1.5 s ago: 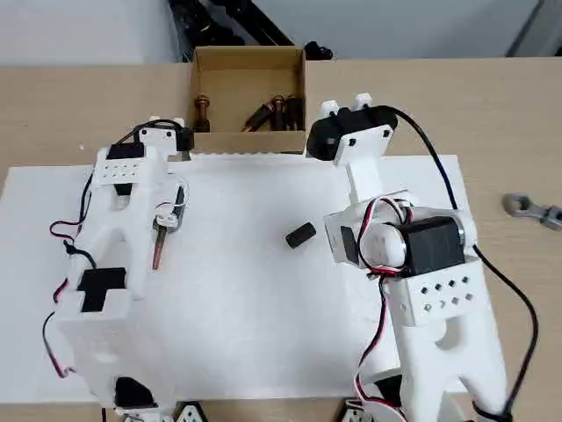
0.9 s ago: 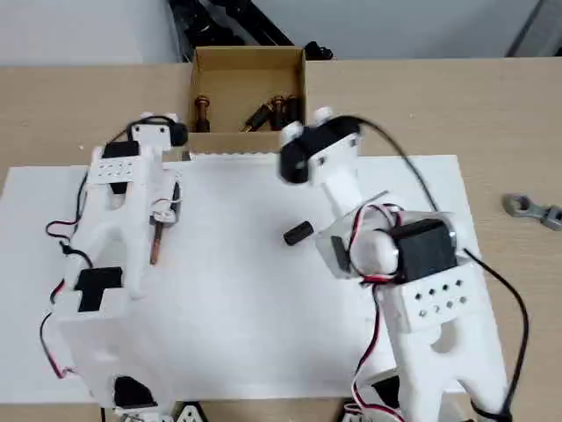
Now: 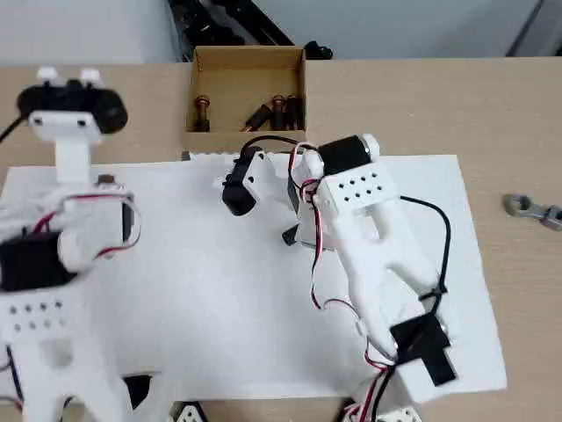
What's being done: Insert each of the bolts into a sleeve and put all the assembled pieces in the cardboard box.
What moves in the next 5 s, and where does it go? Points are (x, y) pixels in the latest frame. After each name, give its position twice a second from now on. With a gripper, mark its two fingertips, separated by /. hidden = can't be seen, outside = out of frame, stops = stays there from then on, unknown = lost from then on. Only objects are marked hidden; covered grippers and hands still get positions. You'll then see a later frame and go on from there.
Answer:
copper-colored bolt: (111, 190) (96, 208) (82, 226) (70, 240) (72, 242) (72, 242) (69, 237) (90, 208) (113, 162) (133, 143) (177, 152)
black sleeve: (297, 233) (297, 233) (297, 233) (297, 233) (295, 230) hidden (313, 159) (375, 166) (362, 181) (317, 202) (282, 226)
left gripper: (98, 186)/(115, 186) (84, 206)/(101, 203) (70, 225)/(87, 221) (59, 240)/(76, 235) (61, 242)/(78, 236) (61, 242)/(78, 236) (57, 236)/(74, 231) (77, 204)/(95, 201) (100, 153)/(117, 150) (120, 132)/(138, 130) (166, 142)/(184, 140)
right gripper: (302, 237)/(295, 199) (301, 240)/(292, 202) (300, 242)/(289, 206) (299, 244)/(287, 212) (297, 238)/(293, 222) (292, 223)/(290, 207) (305, 186)/(314, 172) (363, 170)/(384, 163) (347, 183)/(371, 177) (304, 206)/(326, 197) (271, 232)/(292, 220)

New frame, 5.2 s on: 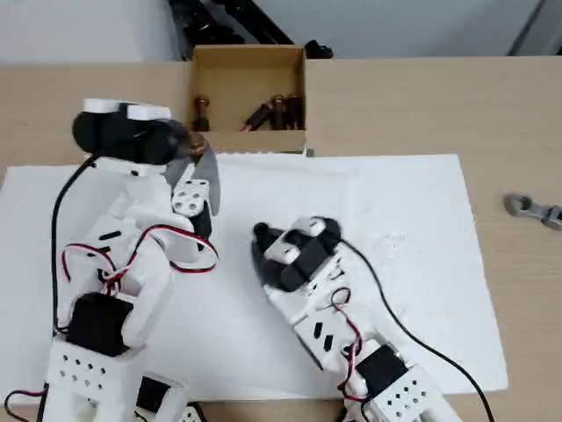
copper-colored bolt: (200, 157) (215, 160) (230, 162) (236, 164) (234, 170) (238, 178) (241, 182) (233, 200) (227, 197) stops
black sleeve: (263, 236) (259, 237) (254, 237) (251, 237) (250, 237) (250, 237) (250, 237) (253, 235) (254, 232) (251, 234) (249, 236)
left gripper: (190, 148)/(207, 146) (205, 150)/(223, 148) (220, 152)/(240, 151) (227, 155)/(247, 153) (224, 160)/(246, 158) (229, 168)/(249, 166) (232, 173)/(253, 170) (221, 188)/(245, 188) (214, 184)/(240, 184) stops
right gripper: (253, 243)/(272, 229) (247, 243)/(266, 227) (242, 243)/(259, 225) (238, 244)/(255, 223) (238, 244)/(255, 223) (239, 244)/(256, 223) (238, 244)/(255, 223) (242, 242)/(259, 223) (242, 240)/(260, 220) (238, 242)/(256, 222) (237, 244)/(254, 223)

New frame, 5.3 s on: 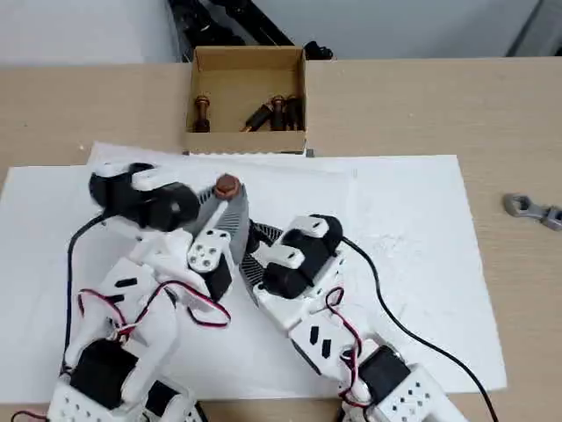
copper-colored bolt: (231, 199) (231, 200) (240, 210) (254, 235) (272, 213) (281, 150) (273, 107) (264, 94) (260, 92) stops
black sleeve: (250, 236) (250, 236) (250, 238) (254, 238) (273, 215) (281, 151) (273, 108) (264, 96) (258, 91) (251, 85) (252, 84)
left gripper: (218, 186)/(242, 185) (218, 188)/(242, 187) (217, 190)/(259, 195) (184, 186)/(233, 193) (127, 188)/(137, 187) (98, 223)/(107, 223) (89, 241)/(97, 241) (90, 243)/(98, 243) stops
right gripper: (239, 244)/(256, 222) (238, 244)/(255, 223) (238, 245)/(255, 224) (240, 242)/(259, 222) (258, 211)/(279, 199) (268, 150)/(288, 141) (264, 109)/(282, 102) (257, 99)/(274, 91) (258, 99)/(283, 90) (270, 101)/(308, 91) (300, 118)/(332, 109)

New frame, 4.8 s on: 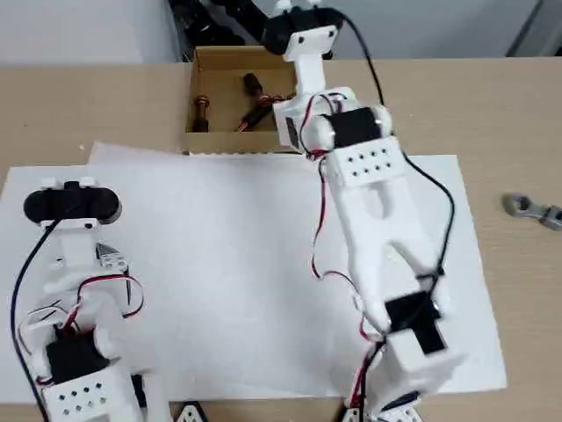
left gripper: (90, 243)/(98, 243) (96, 252)/(104, 251) stops
right gripper: (283, 99)/(321, 90) (325, 146)/(348, 139) (359, 242)/(369, 239) (379, 272)/(387, 270) (386, 283)/(401, 278) (358, 283)/(396, 268) (354, 278)/(390, 273) stops

